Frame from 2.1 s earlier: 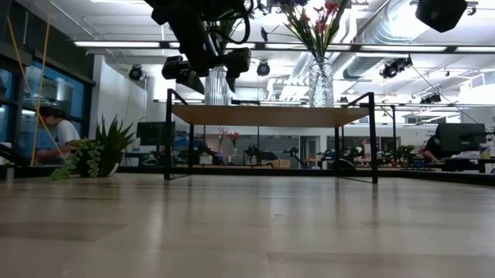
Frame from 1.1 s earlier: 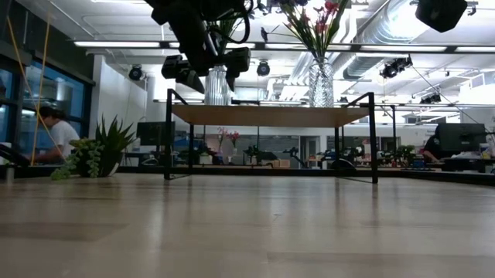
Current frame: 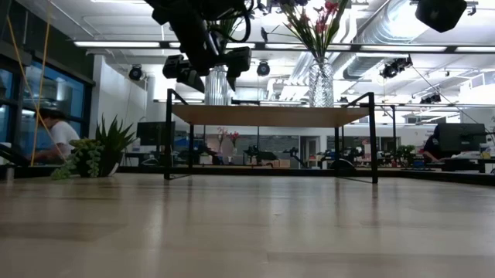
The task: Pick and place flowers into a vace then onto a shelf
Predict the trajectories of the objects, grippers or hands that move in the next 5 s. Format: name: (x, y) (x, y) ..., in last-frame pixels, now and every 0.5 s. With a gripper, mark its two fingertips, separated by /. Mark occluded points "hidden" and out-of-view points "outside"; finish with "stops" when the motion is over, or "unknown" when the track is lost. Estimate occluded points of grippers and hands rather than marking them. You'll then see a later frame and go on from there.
robot's left gripper: (206, 95)/(235, 91) (211, 92)/(240, 88) (210, 93)/(240, 89) (210, 92)/(240, 88) (208, 83)/(239, 79) (205, 79)/(236, 77) (207, 65)/(239, 60) outside outside outside outside
robot's right gripper: outside/(399, 2) outside/(399, 2) outside/(399, 2) outside/(400, 2) outside/(399, 1) outside outside outside outside outside outside

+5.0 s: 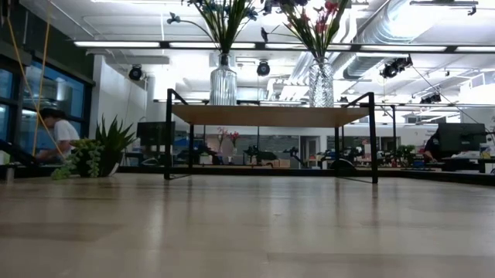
robot's left gripper: outside outside (103, 25)/(103, 23) (105, 15)/(106, 12) (104, 50)/(105, 48) (108, 40)/(108, 39) (134, 52)/(134, 52) (130, 56)/(132, 49) (137, 67)/(137, 66) (136, 71)/(137, 67) (135, 73)/(136, 71)
robot's right gripper: outside outside outside outside outside outside outside outside outside outside outside/(424, 5)

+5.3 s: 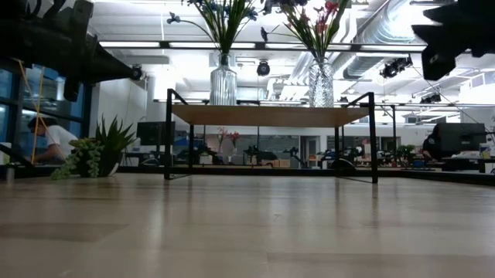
robot's left gripper: (135, 75)/(136, 73) (139, 63)/(139, 61) (137, 48)/(137, 47) (121, 75)/(121, 74) (122, 84)/(123, 83) stops
robot's right gripper: (418, 20)/(408, 32) (394, 46)/(387, 55) (396, 42)/(388, 51) (393, 41)/(386, 50) (392, 47)/(385, 55) (388, 51)/(382, 59) (384, 72)/(379, 81) stops

